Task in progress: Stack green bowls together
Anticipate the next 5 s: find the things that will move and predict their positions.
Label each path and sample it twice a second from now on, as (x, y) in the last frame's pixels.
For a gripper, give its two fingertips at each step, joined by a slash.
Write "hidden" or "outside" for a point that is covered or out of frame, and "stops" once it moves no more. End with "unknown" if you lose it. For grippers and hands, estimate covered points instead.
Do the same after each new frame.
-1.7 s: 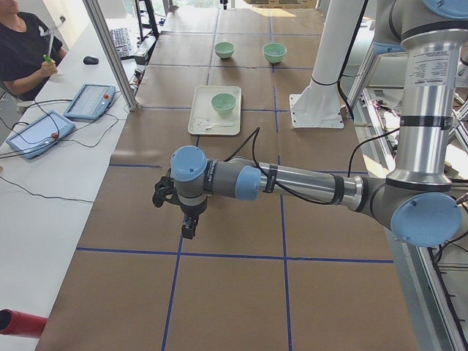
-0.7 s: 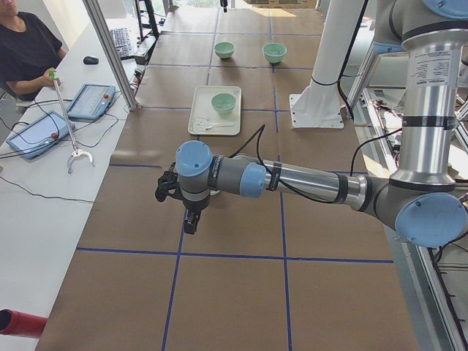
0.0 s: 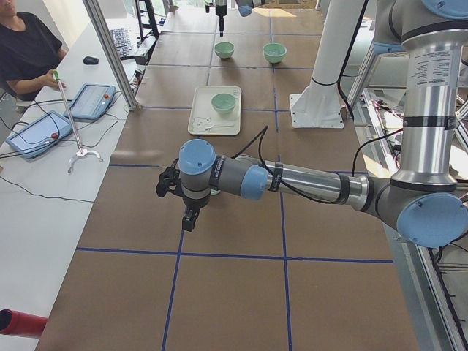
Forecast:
small green bowl: (224, 50) (223, 49) (223, 49) (223, 56) (223, 70) (224, 83) (224, 93) (224, 97) stops
robot's left gripper: (190, 226)/(201, 203) (190, 226)/(201, 202) (190, 225)/(200, 201) (189, 224)/(200, 201) (189, 223)/(200, 200) (189, 223)/(200, 200) (188, 223)/(199, 199) (188, 223)/(200, 200) (189, 221)/(200, 197) (199, 212)/(205, 190) (206, 211)/(209, 192)
robot's right gripper: (220, 39)/(220, 34) (221, 47)/(222, 42) (222, 47)/(223, 46) (221, 52)/(221, 52) (225, 79)/(225, 78) (227, 88)/(228, 88) (227, 90)/(228, 90) (227, 92)/(227, 92) (225, 94)/(228, 90) (221, 77)/(226, 72) (221, 61)/(225, 57)

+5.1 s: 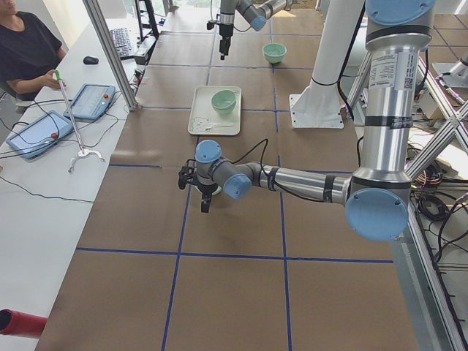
small green bowl: (210, 186) (210, 186) (209, 185) (210, 165) (213, 129) (216, 94) (218, 94) (222, 95) (223, 98) stops
robot's left gripper: (206, 210)/(210, 192) (204, 206)/(208, 189) (208, 199)/(209, 193) (205, 152)/(205, 151) (214, 111)/(214, 110) (219, 103)/(219, 102) (222, 103)/(221, 102) (225, 103)/(225, 103) (225, 106)/(224, 101) (224, 108)/(222, 94) (201, 130)/(206, 114)
robot's right gripper: (222, 61)/(225, 56) (222, 60)/(225, 56) (222, 60)/(225, 56) (221, 57)/(225, 53) (220, 44)/(222, 40) (220, 43)/(222, 38) (220, 44)/(222, 39) (220, 44)/(222, 39) (220, 44)/(222, 39) (218, 41)/(221, 37) (212, 26)/(213, 21)

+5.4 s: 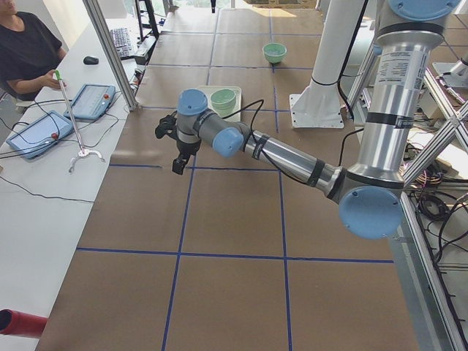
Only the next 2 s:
robot's left gripper: (180, 173)/(192, 156) (168, 228)/(186, 208) (188, 246)/(200, 223) (201, 239)/(207, 213) (196, 241)/(204, 216)

